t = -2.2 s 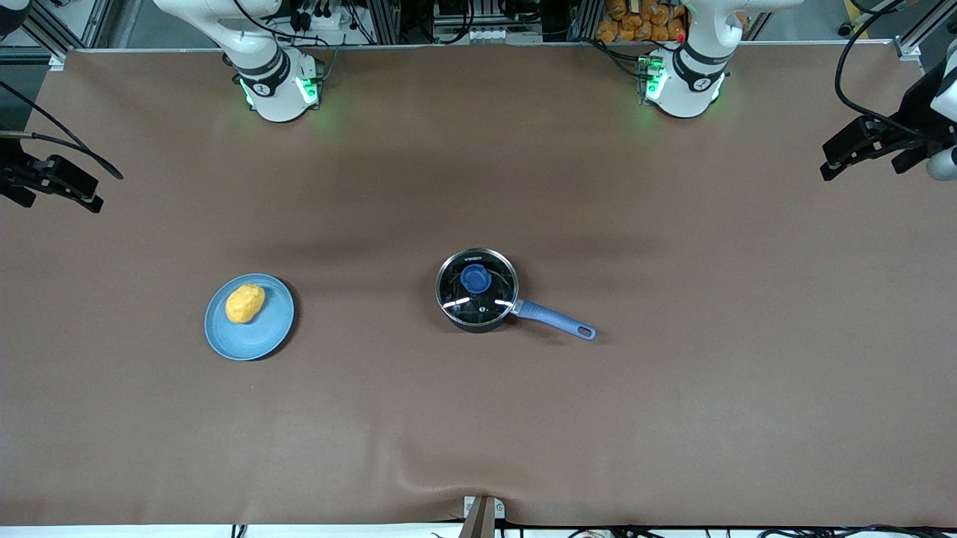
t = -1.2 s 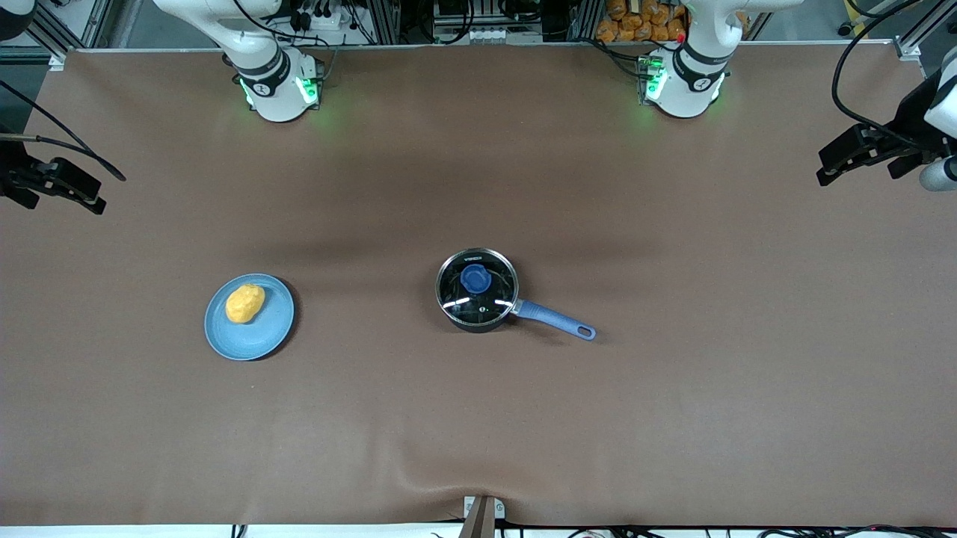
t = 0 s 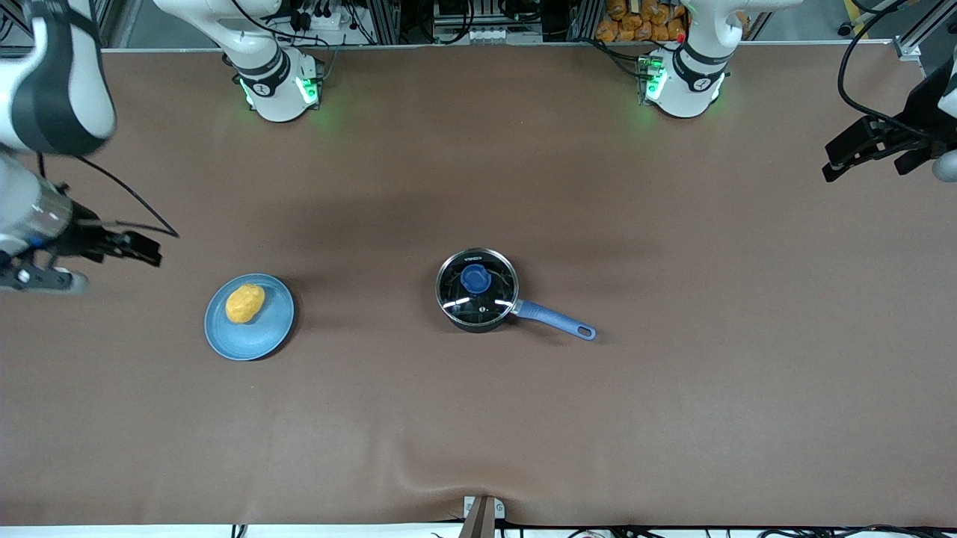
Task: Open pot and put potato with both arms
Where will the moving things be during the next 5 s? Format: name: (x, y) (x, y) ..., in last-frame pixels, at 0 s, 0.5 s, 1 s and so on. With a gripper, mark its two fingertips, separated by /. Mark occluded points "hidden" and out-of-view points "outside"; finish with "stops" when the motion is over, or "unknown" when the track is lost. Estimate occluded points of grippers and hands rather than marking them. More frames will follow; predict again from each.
yellow potato: (245, 303) (245, 303) (245, 303) (245, 303) (245, 303) (250, 308) (257, 315) (281, 327) (329, 324) (333, 327) (336, 330)
robot's left gripper: (828, 177)/(895, 169) (823, 179)/(889, 172) (817, 180)/(882, 174) (817, 180)/(882, 174) (788, 183)/(852, 179) (585, 198)/(641, 199) (476, 255)/(523, 244) (458, 278)/(496, 257) (461, 289)/(497, 268) stops
robot's right gripper: (105, 257)/(157, 261) (177, 298)/(218, 303) (205, 300)/(242, 306) (221, 297)/(254, 305) (225, 298)/(258, 306) (236, 300)/(256, 305) (244, 310)/(266, 314) (267, 324)/(291, 324) (318, 321)/(343, 319) stops

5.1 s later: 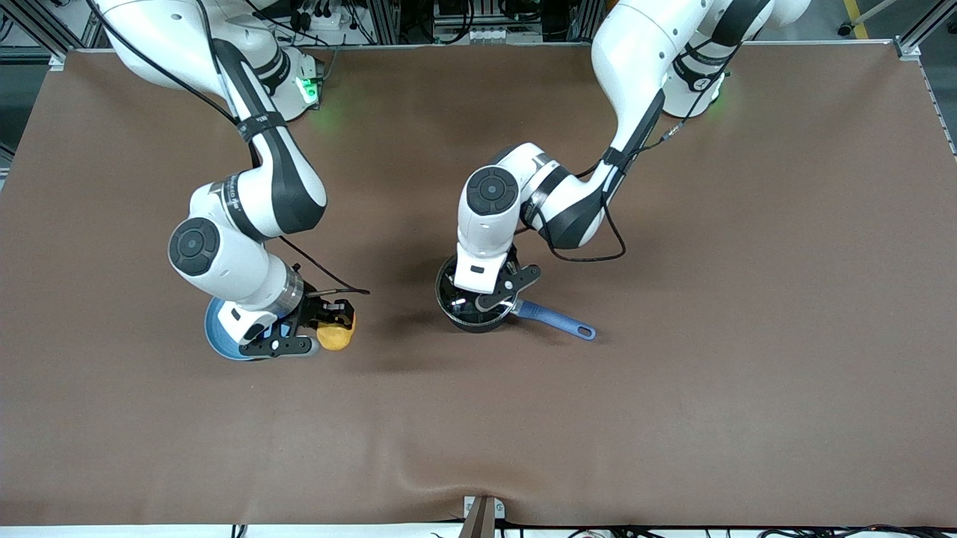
yellow potato: (336, 330) (336, 331) (337, 332) (343, 334) (388, 323) (439, 311) (467, 295) (475, 287) (482, 283) (485, 286) (486, 291)
glass lid with blue knob: (477, 288) (477, 288) (476, 288) (472, 288) (517, 288) (570, 289) (677, 295) (741, 301) (751, 311) (737, 316) (721, 317)
robot's left gripper: (460, 291)/(495, 270) (461, 291)/(493, 272) (465, 289)/(487, 275) (461, 289)/(484, 275) (458, 283)/(483, 268) (556, 288)/(584, 271) (676, 296)/(705, 283) (744, 300)/(774, 293) (753, 314)/(781, 309) (725, 318)/(750, 315) (709, 319)/(733, 316)
robot's right gripper: (322, 326)/(348, 324) (322, 326)/(349, 325) (323, 328)/(349, 326) (326, 330)/(353, 329) (350, 323)/(377, 323) (424, 306)/(450, 306) (452, 291)/(478, 287) (457, 286)/(482, 283) (470, 279)/(494, 274) (471, 285)/(494, 280) (473, 289)/(497, 284)

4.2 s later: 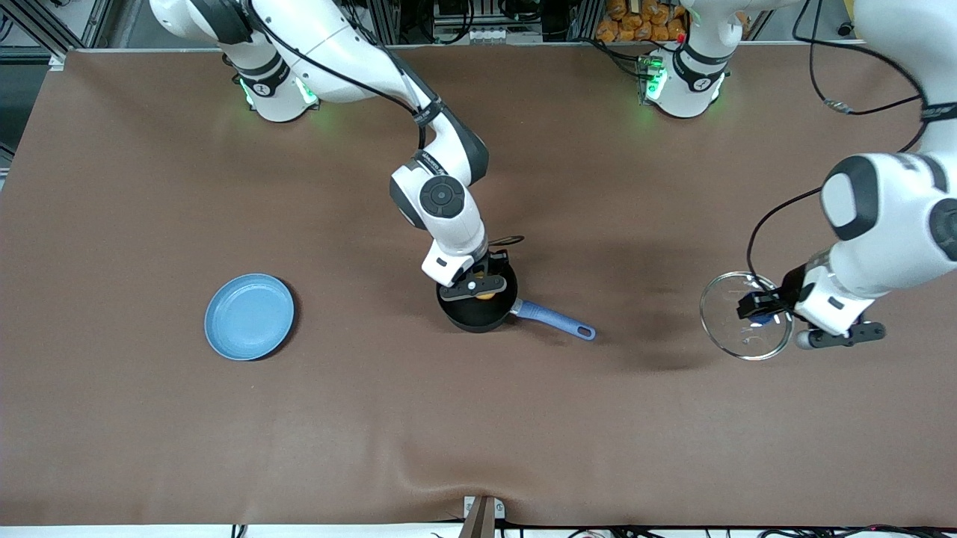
glass lid with blue knob: (746, 315) (730, 316) (715, 317) (700, 318) stops
robot's left gripper: (742, 315)/(769, 311) (718, 319)/(742, 316) (705, 317)/(729, 315) (692, 318)/(721, 315) (701, 318)/(743, 315) (729, 293)/(777, 292) (763, 267)/(819, 266) (802, 227)/(861, 219) (806, 199)/(867, 191) (792, 195)/(852, 188) (787, 187)/(849, 179)
robot's right gripper: (469, 281)/(493, 277) (472, 287)/(496, 282) (473, 290)/(497, 285) (468, 292)/(506, 285) (430, 301)/(474, 297) (275, 314)/(326, 320) (165, 295)/(220, 307) (112, 263)/(167, 272) (86, 237)/(143, 242) (79, 237)/(137, 242) (65, 239)/(122, 246)

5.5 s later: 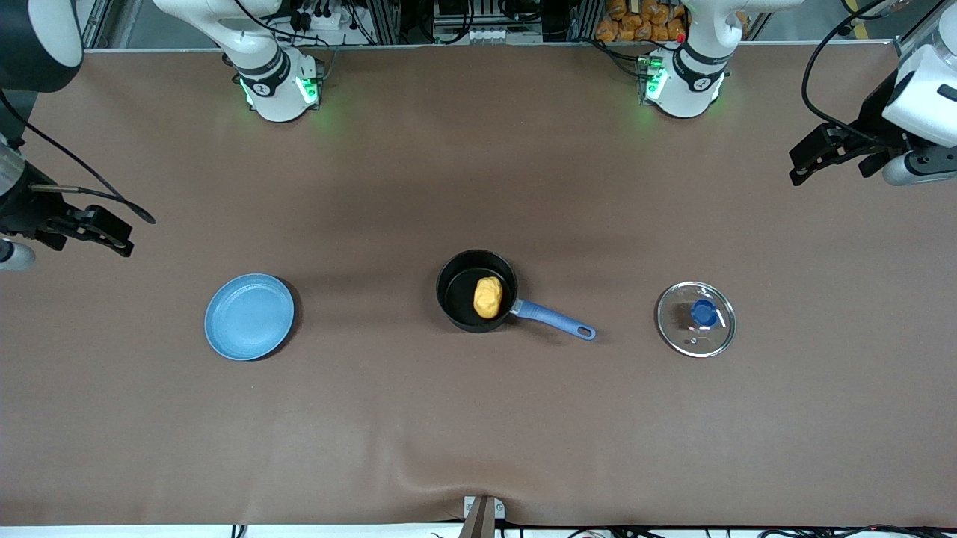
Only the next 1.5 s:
robot's right gripper: (66, 245)/(127, 251) (77, 245)/(138, 253) (86, 245)/(145, 251) (86, 245)/(144, 251)

